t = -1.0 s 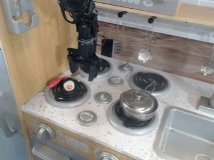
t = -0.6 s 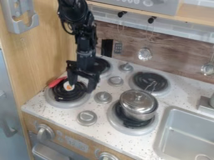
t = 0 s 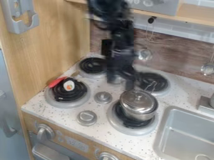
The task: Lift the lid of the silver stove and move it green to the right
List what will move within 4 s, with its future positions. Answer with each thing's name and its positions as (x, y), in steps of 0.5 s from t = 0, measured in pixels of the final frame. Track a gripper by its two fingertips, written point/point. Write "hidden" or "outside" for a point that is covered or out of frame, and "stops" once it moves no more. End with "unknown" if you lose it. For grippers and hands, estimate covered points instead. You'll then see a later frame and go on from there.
silver pot lid: (137, 101) (137, 101) (136, 101) (136, 101) (128, 92) (119, 81) (107, 79) (99, 84) (98, 84)
black robot gripper: (111, 83)/(129, 91) (126, 83)/(141, 95) (129, 91)/(139, 99) (131, 99)/(137, 102) (125, 92)/(129, 94) (116, 82)/(120, 84) (104, 79)/(109, 81) (95, 83)/(102, 86) (91, 82)/(102, 87)

